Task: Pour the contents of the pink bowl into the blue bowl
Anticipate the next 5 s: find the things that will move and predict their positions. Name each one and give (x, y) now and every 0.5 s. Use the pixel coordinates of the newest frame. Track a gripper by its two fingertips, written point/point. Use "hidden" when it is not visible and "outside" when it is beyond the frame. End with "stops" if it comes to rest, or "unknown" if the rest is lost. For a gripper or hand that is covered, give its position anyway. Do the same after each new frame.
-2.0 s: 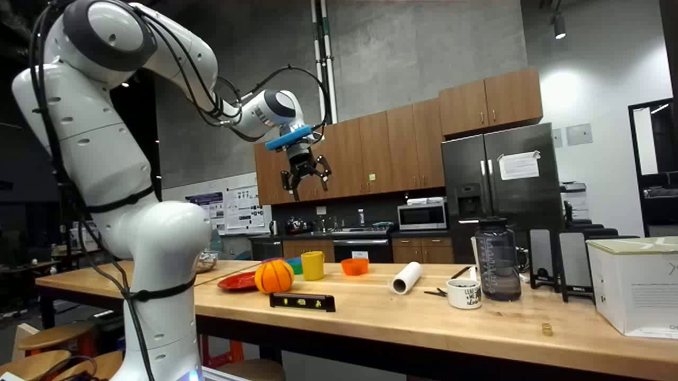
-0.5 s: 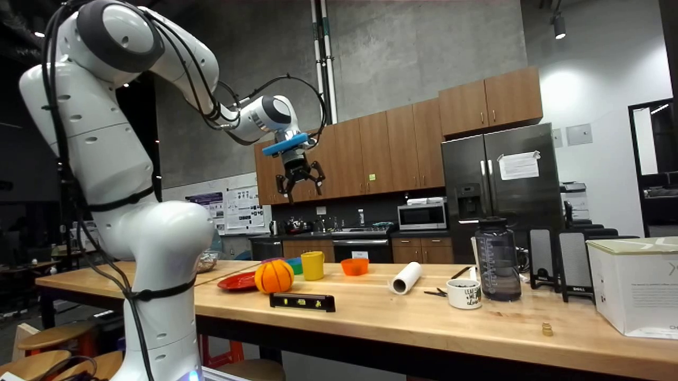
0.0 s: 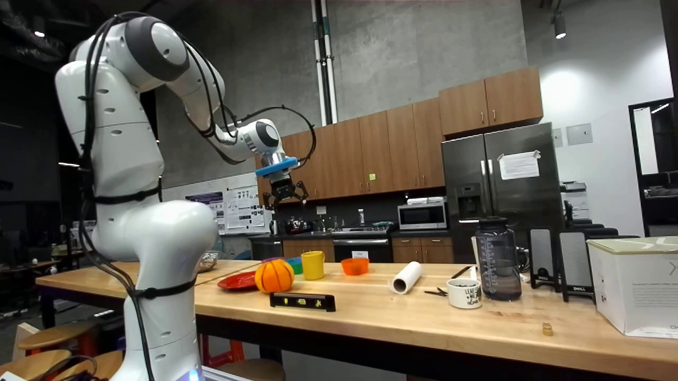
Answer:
gripper: (306, 214)/(282, 222) (293, 224)/(271, 231) (287, 228)/(267, 234) (286, 238)/(267, 242) (285, 240)/(267, 245) (291, 241)/(274, 246) (291, 241)/(274, 245) (291, 241)/(274, 245) (293, 246)/(276, 250) (291, 254)/(274, 258) (287, 261)/(272, 265)

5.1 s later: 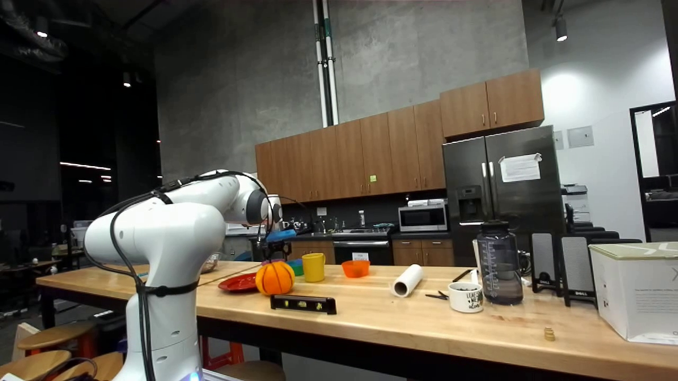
pink bowl: (273, 265) (269, 266) (266, 264) (259, 255) (265, 245) (278, 237) (286, 233) (293, 236) (291, 240) (295, 243) (298, 245)
gripper: (287, 262)/(272, 266) (282, 264)/(277, 265) (278, 259)/(277, 259) (272, 252)/(271, 252) (278, 241)/(277, 241) (289, 233)/(288, 233) (298, 228)/(298, 228) (305, 230)/(304, 230) (302, 232)/(301, 232) (305, 235)/(304, 235) (309, 236)/(308, 236)

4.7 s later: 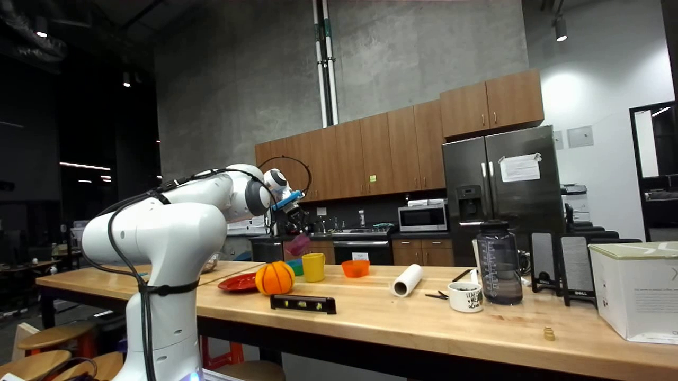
gripper: (308, 235)/(308, 236) (308, 235)/(307, 235) (306, 235)/(306, 235) (307, 237)/(307, 238) (310, 235)/(309, 235) (309, 231)/(309, 231) (308, 228)/(307, 229) (308, 228)/(307, 229) (309, 225)/(308, 226) (308, 223)/(308, 224) (305, 221)/(305, 222)

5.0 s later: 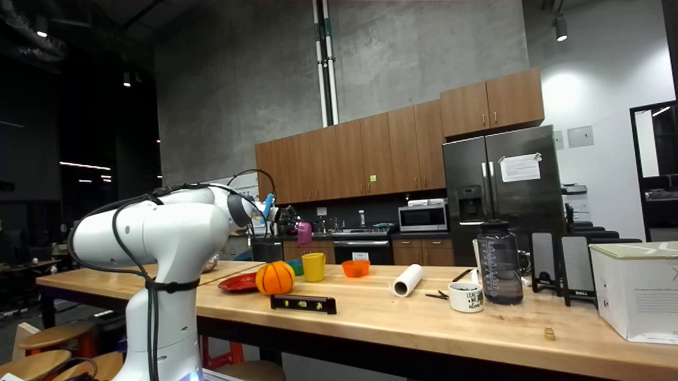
pink bowl: (304, 234) (301, 235) (299, 236) (295, 238) (284, 244) (270, 252) (268, 258) (267, 264) stops
gripper: (305, 221)/(305, 222) (304, 219)/(304, 220) (303, 223)/(302, 223) (299, 226)/(299, 226) (291, 233)/(290, 234) (279, 244)/(278, 244) (278, 256)/(277, 256) (278, 260)/(275, 260) (283, 255)/(271, 257) (284, 240)/(267, 243) (283, 227)/(266, 231)

